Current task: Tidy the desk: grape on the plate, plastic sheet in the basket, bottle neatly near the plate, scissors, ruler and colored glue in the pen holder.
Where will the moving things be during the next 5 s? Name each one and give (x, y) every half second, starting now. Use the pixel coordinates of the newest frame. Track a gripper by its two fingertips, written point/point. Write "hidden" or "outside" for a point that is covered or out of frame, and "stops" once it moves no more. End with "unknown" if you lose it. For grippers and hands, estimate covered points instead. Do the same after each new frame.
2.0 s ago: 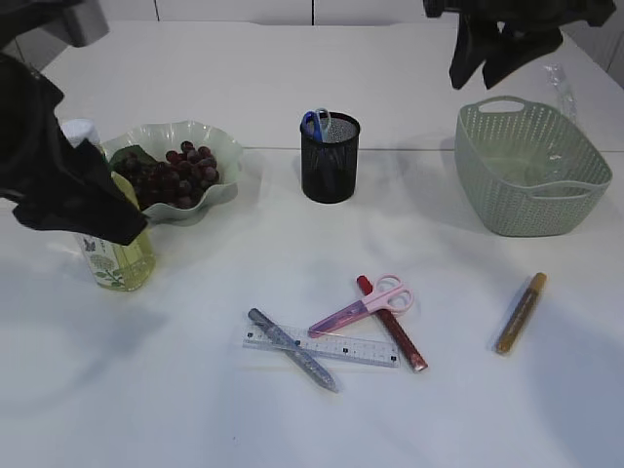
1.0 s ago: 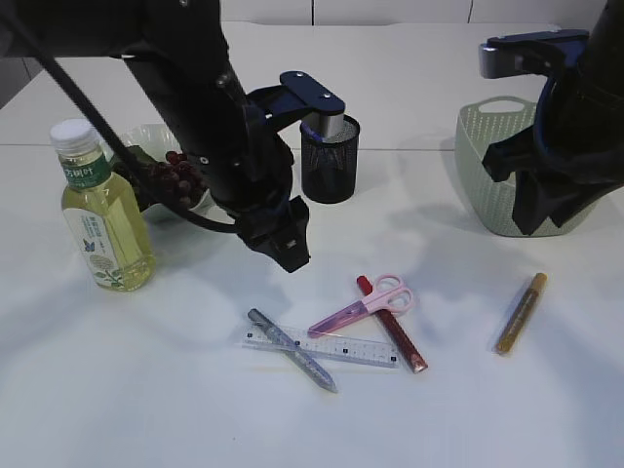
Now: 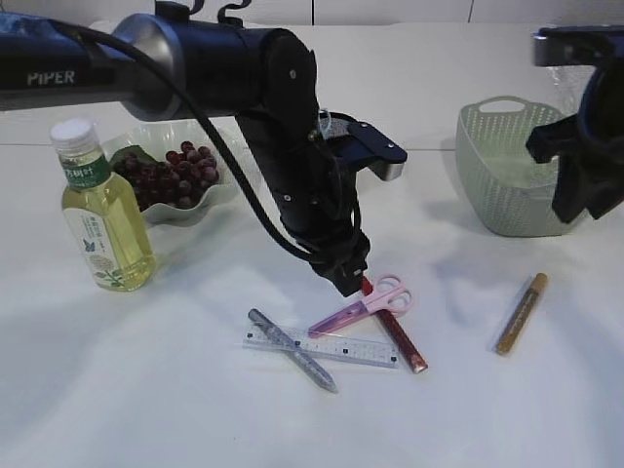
robot's left gripper: (331, 258)/(352, 285) (342, 284)/(362, 311) (354, 278)/(375, 304) (356, 277)/(376, 303) (353, 291)/(373, 317) (352, 300)/(372, 326) (355, 295)/(375, 320) (355, 299)/(372, 321) (358, 301)/(366, 312) (358, 302)/(365, 312) (355, 305)/(362, 315)

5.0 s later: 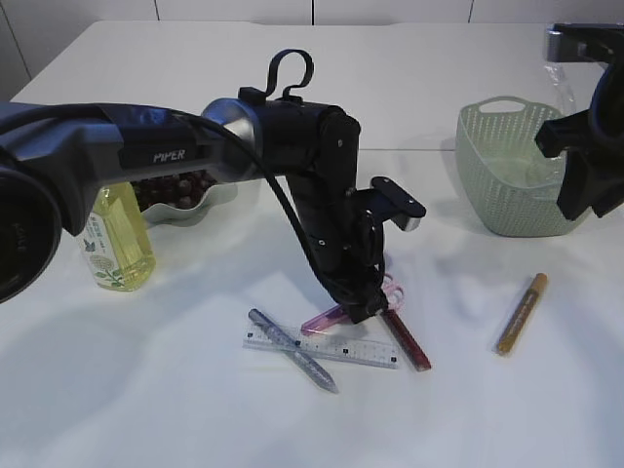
pink scissors: (359, 304) (358, 293) (355, 269) (364, 210) (362, 201) (373, 169) (391, 124) (402, 91) (393, 76) (358, 45) (314, 32)
robot's left gripper: (355, 303)/(363, 314) (354, 289)/(363, 298) (354, 265)/(365, 273) (359, 207)/(373, 213) (357, 202)/(370, 208) (360, 192)/(374, 197) (374, 146)/(387, 152) (400, 89)/(413, 94) (388, 81)/(401, 86) (349, 47)/(364, 51) (303, 33)/(320, 38)

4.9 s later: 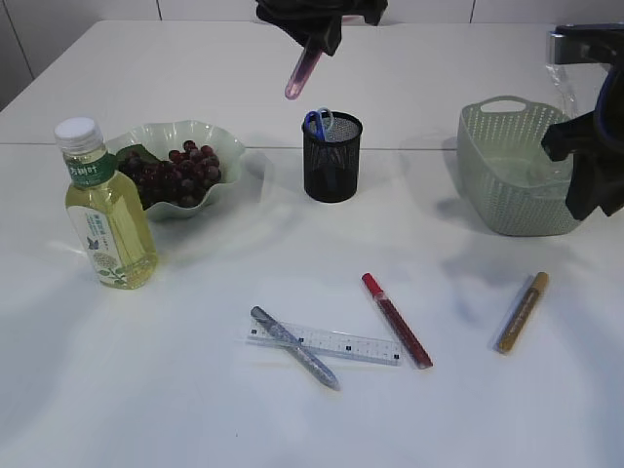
pink scissors: (319, 37) (289, 8) (288, 23) (296, 49) (310, 48) (319, 50) (331, 67) (324, 76) (322, 85) (324, 94) (326, 101)
robot's left gripper: (311, 36)/(328, 40) outside/(304, 1) (245, 34)/(264, 38) (288, 39)/(305, 43) (310, 29)/(326, 30) (319, 45)/(333, 46) (330, 59)/(344, 60) (320, 66)/(333, 67) (320, 75)/(334, 76) (323, 87)/(337, 88) (325, 89)/(339, 90)
robot's right gripper: (577, 211)/(602, 208) (572, 211)/(597, 209) (569, 211)/(595, 209) (569, 211)/(595, 209) (569, 211)/(594, 209) (569, 211)/(594, 209) (569, 211)/(594, 209) (569, 211)/(594, 209) (567, 209)/(592, 207) stops

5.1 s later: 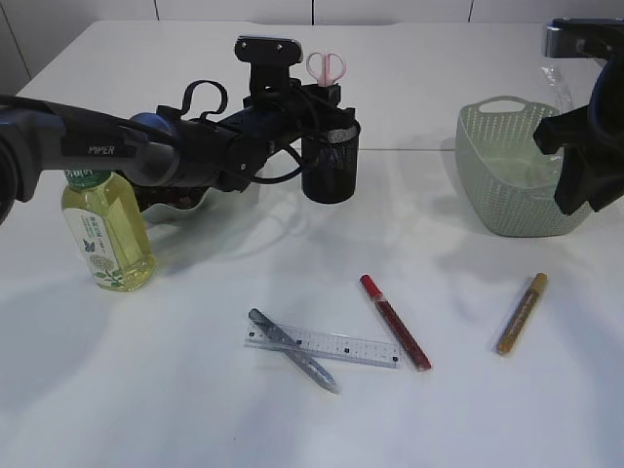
pink scissors: (326, 102) (328, 114) (331, 140) (332, 154) stops
robot's left gripper: (325, 89)/(339, 90) (324, 94)/(339, 95) (323, 94)/(340, 96) (316, 79)/(334, 80) (282, 35)/(302, 36) outside outside (56, 6)/(105, 9) outside outside outside
robot's right gripper: (565, 206)/(590, 203) (565, 206)/(590, 203) (565, 205)/(590, 203) (565, 205)/(590, 203) (564, 207)/(589, 205) (548, 189)/(572, 188) (497, 204)/(518, 198) (468, 216)/(491, 203) (432, 237)/(463, 215) (398, 249)/(408, 214) (345, 312)/(349, 274)

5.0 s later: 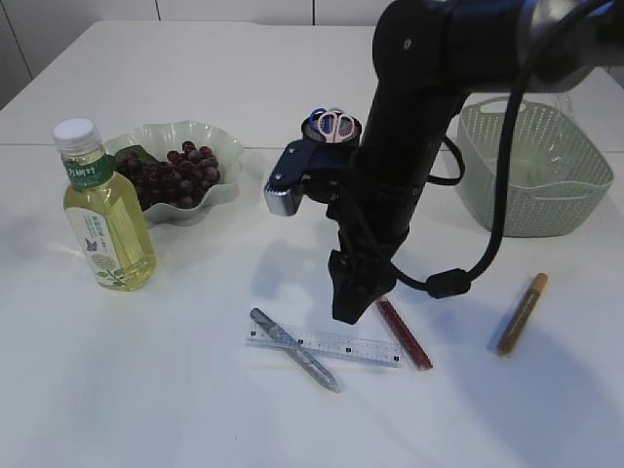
robot's right gripper: (345, 312)/(349, 274) (337, 332)/(341, 293) (336, 347)/(341, 308) (335, 360)/(340, 322) (335, 368)/(341, 330) (336, 362)/(341, 324) (336, 365)/(341, 327) (336, 361)/(341, 323) (337, 366)/(342, 328) (336, 365)/(341, 327) (334, 360)/(339, 327)

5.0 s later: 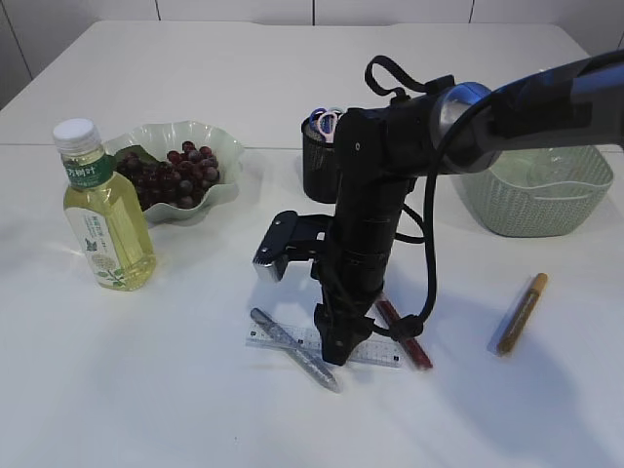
clear plastic ruler: (324, 345) (324, 345) (324, 345) (326, 342) (328, 339) (333, 342) (331, 335) (317, 297) (319, 286) (329, 238) (339, 191)
robot's right gripper: (334, 360)/(339, 327) (331, 362)/(337, 329) (331, 362)/(336, 329) (334, 356)/(338, 329) (335, 353)/(339, 331) (338, 357)/(344, 337) (333, 346)/(342, 328) (314, 311)/(329, 296) (311, 297)/(330, 286) (318, 263)/(340, 253) (333, 214)/(356, 203)

